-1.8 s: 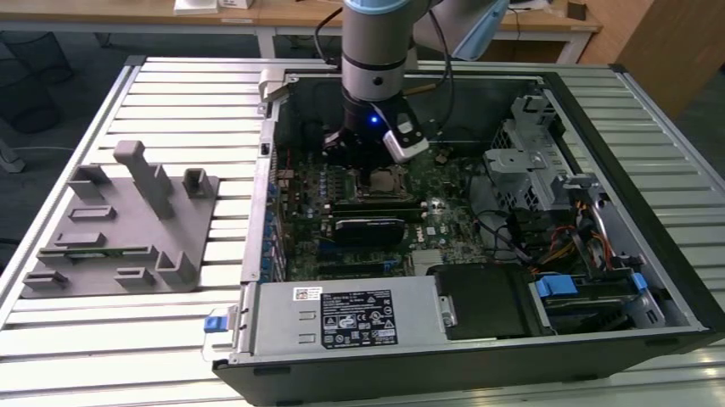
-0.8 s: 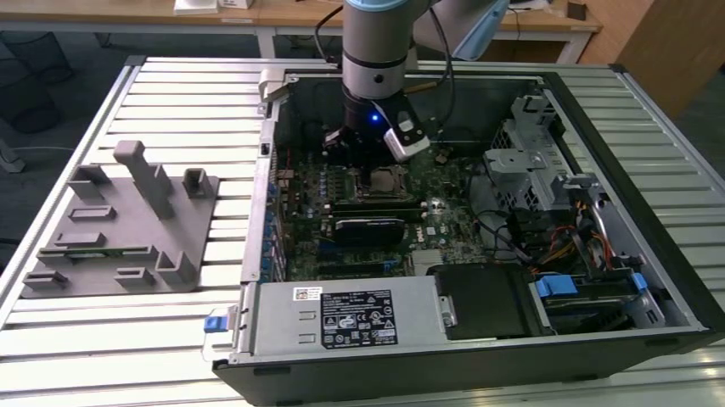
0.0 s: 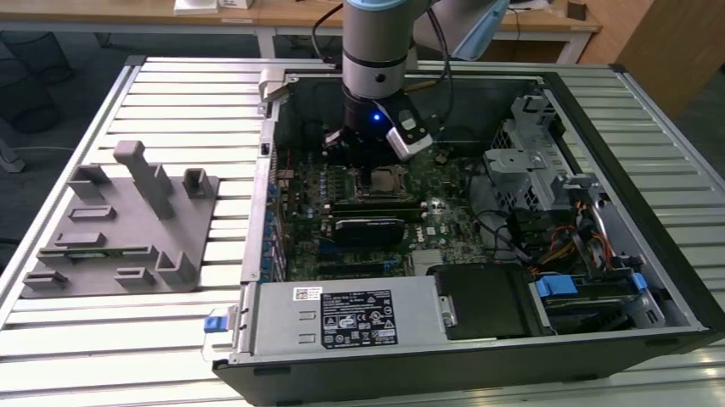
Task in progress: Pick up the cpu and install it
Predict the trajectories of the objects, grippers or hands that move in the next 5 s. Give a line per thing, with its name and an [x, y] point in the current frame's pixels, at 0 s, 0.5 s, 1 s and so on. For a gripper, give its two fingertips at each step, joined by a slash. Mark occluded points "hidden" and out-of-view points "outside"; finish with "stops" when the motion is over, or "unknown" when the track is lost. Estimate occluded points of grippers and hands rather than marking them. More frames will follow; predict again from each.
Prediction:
gripper: [366, 185]/[365, 185] [366, 186]/[365, 186] [366, 186]/[365, 186] [366, 186]/[365, 187] [366, 186]/[365, 186] [366, 183]/[366, 183] [366, 178]/[366, 178] [367, 177]/[367, 177] [374, 176]/[374, 176] [381, 176]/[381, 176] [382, 175]/[382, 175]

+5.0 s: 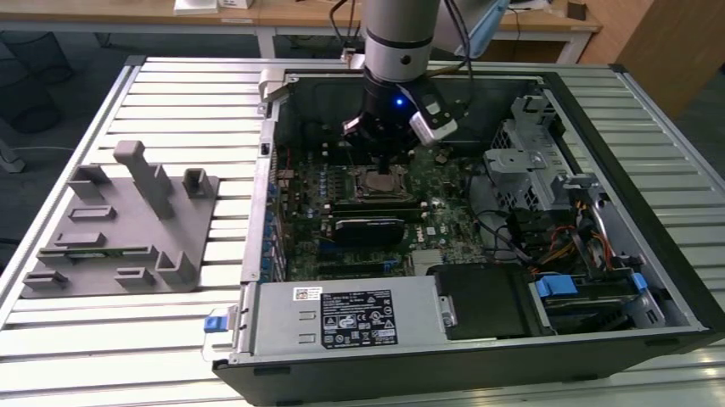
gripper: [382, 175]/[382, 175] [383, 171]/[382, 171] [384, 167]/[383, 167] [384, 167]/[383, 167] [384, 167]/[383, 167] [384, 167]/[383, 167] [380, 167]/[380, 167] [368, 167]/[367, 167] [355, 167]/[355, 167] [346, 166]/[346, 166] [341, 163]/[341, 163]

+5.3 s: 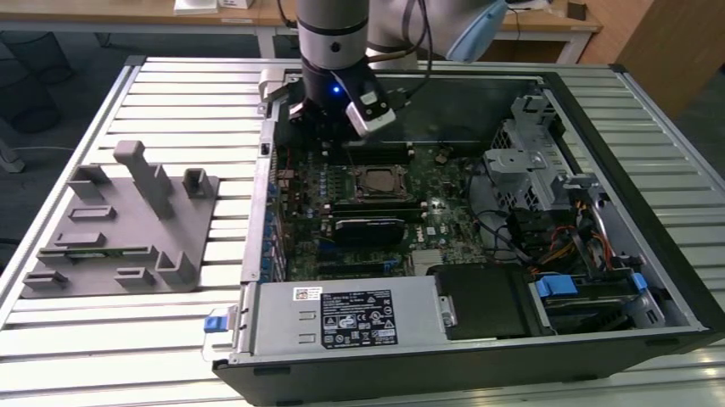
metal CPU socket lever: [346, 154] [346, 154] [346, 154] [347, 154] [355, 153] [365, 155] [374, 158] stops
gripper: [339, 161]/[339, 161] [338, 153]/[337, 153] [337, 150]/[337, 150] [340, 150]/[339, 150] [350, 150]/[350, 150] [361, 149]/[361, 149] [362, 149]/[362, 149] [368, 151]/[367, 151] [370, 152]/[370, 152] stops

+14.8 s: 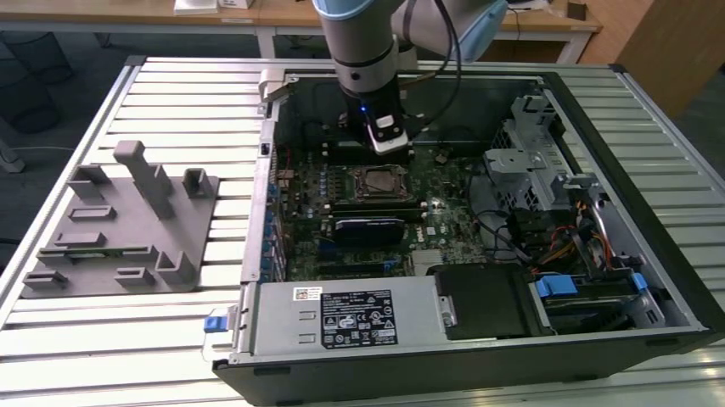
gripper: [385, 161]/[384, 161] [385, 158]/[385, 158] [385, 158]/[385, 158] [386, 161]/[385, 161] [385, 164]/[385, 164] [384, 167]/[384, 167] [385, 171]/[385, 171] [385, 174]/[385, 174] stops

